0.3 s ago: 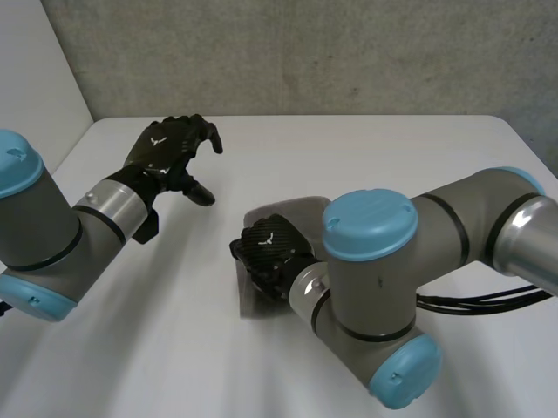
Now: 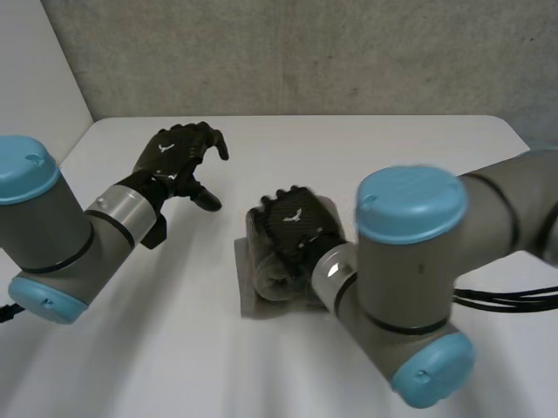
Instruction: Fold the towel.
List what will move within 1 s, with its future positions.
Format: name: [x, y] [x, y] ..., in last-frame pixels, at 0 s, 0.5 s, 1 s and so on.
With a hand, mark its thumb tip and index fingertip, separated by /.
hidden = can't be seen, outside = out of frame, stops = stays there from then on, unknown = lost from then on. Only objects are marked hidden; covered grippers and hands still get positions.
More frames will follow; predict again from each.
left robot hand: [217, 206]/[226, 159] [284, 273]/[295, 232] [259, 290]/[262, 250]
right robot hand: [269, 253]/[253, 215] [347, 274]/[326, 207] [325, 294]/[307, 230]

